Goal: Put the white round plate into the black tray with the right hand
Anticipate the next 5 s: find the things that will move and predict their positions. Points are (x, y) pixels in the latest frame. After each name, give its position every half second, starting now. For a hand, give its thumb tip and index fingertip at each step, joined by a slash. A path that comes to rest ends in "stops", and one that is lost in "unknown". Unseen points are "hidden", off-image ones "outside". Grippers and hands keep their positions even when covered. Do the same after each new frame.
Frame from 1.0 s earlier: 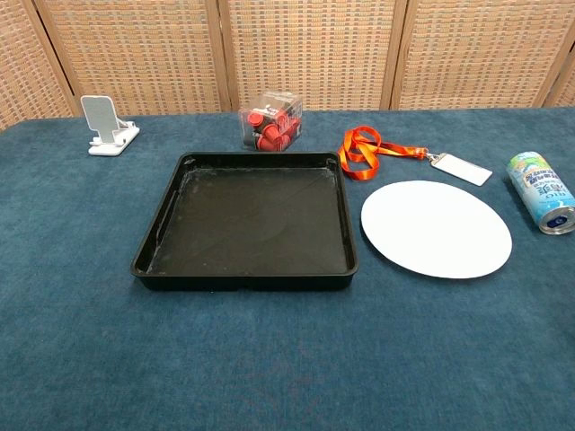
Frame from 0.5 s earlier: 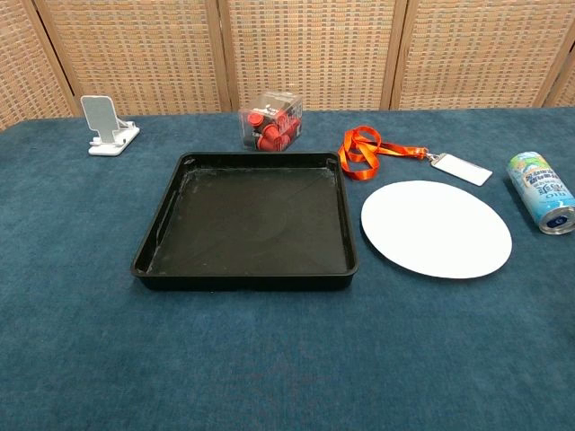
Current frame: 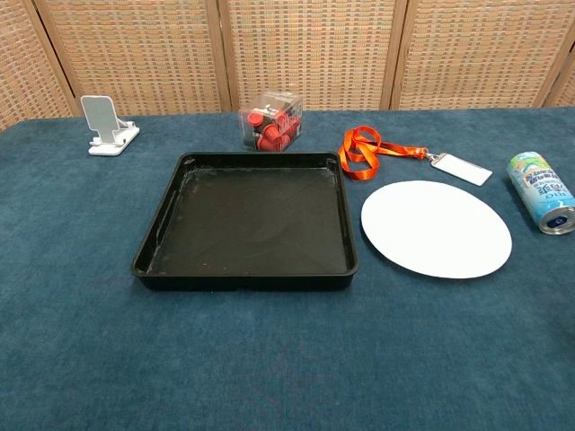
white round plate: (437, 229) (437, 229) (437, 229) (437, 229) (437, 229) (437, 229) (436, 228) (436, 227) (442, 220) (458, 200) (456, 185)
right robot hand: outside (535, 270)/(499, 170) (510, 279)/(477, 192) (492, 285)/(463, 204) (479, 282)/(453, 207) (469, 282)/(445, 221) (464, 277)/(454, 249) (464, 273)/(465, 252) (466, 263)/(471, 251) (467, 238)/(479, 233) (470, 217)/(486, 211)

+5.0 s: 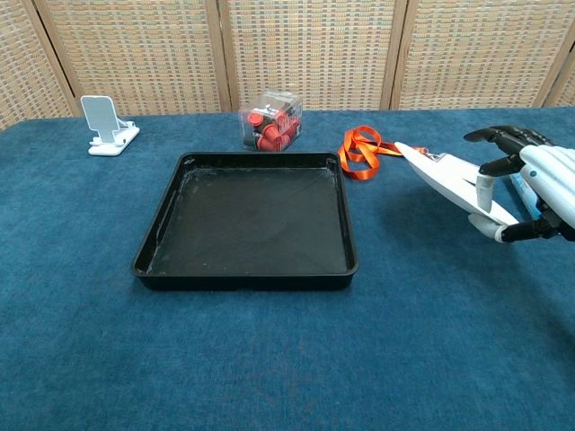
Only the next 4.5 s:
white round plate: (456, 185) (424, 139) (348, 119) (286, 147) (260, 166) (256, 188) (266, 208) (272, 216) stops
right robot hand: (470, 217)/(486, 211) (437, 168)/(452, 162) (356, 148)/(370, 141) (291, 176)/(305, 169) (261, 193)/(273, 186) (258, 210)/(261, 181) (289, 230)/(261, 128) (327, 215)/(298, 109) (446, 229)/(413, 112) (570, 260)/(527, 132)

